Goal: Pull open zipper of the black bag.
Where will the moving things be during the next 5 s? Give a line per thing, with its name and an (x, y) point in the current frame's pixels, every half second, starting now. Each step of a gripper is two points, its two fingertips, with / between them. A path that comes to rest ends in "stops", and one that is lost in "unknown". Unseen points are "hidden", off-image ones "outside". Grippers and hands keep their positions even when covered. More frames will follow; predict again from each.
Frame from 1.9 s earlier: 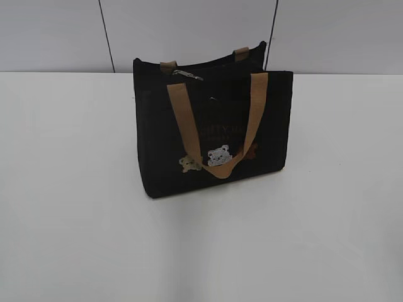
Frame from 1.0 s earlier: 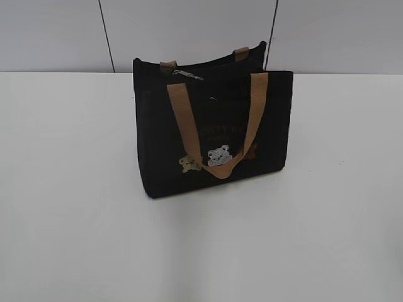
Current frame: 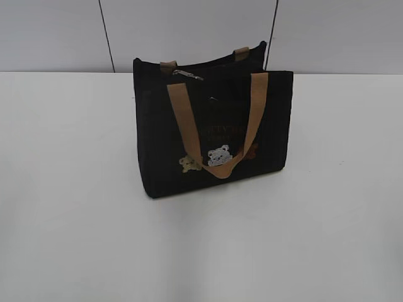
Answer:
robot's left gripper: outside outside (31, 33)/(70, 31) (71, 60)/(99, 65) (101, 82)/(117, 101) (114, 75)/(128, 93) (125, 65)/(137, 82) (147, 73)/(156, 89) (145, 72)/(155, 88) (148, 73)/(151, 78) (150, 77)/(151, 78)
robot's right gripper: outside outside outside outside outside outside outside outside outside outside (336, 79)/(350, 62)

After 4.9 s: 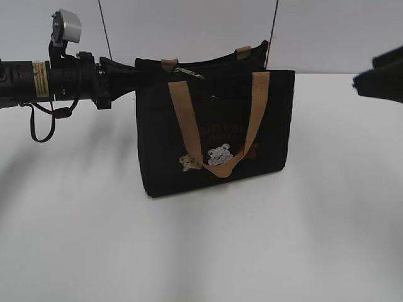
black tote bag with tan straps: (212, 121) (212, 121) (212, 121) (212, 121) (212, 122) (213, 122) (216, 122) (219, 126) (218, 128) stops
robot's right gripper: (359, 88)/(374, 71) (237, 65)/(247, 47) (193, 82)/(199, 63) (190, 87)/(196, 69) (191, 88)/(195, 74) (193, 80)/(193, 80) (196, 68)/(196, 68) (197, 66)/(197, 66) (196, 69)/(196, 69) (195, 66)/(196, 65) (195, 69)/(195, 69)

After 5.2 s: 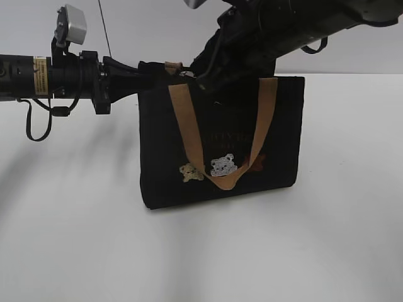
robot's left gripper: (152, 80)/(153, 81) (152, 80)/(153, 82) (152, 80)/(153, 82) (152, 80)/(153, 82) (152, 78)/(154, 84) (122, 65)/(129, 73) (49, 45)/(71, 43) (59, 47)/(83, 43) (66, 47)/(89, 42) (71, 48)/(93, 43) (74, 49)/(96, 44)
robot's right gripper: (196, 69)/(196, 69) (230, 50)/(230, 50) (271, 54)/(271, 54) (283, 56)/(283, 56) (278, 55)/(287, 49) (284, 49)/(300, 38) (291, 67)/(306, 56) (357, 72)/(377, 68) outside outside outside

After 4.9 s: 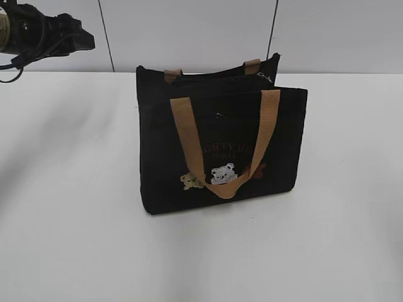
robot's left gripper: (73, 49)/(95, 44) (79, 50)/(100, 45) (79, 50)/(101, 45) (47, 42)/(72, 38) (19, 33)/(46, 32) (23, 34)/(50, 33) outside/(3, 43) outside outside stops

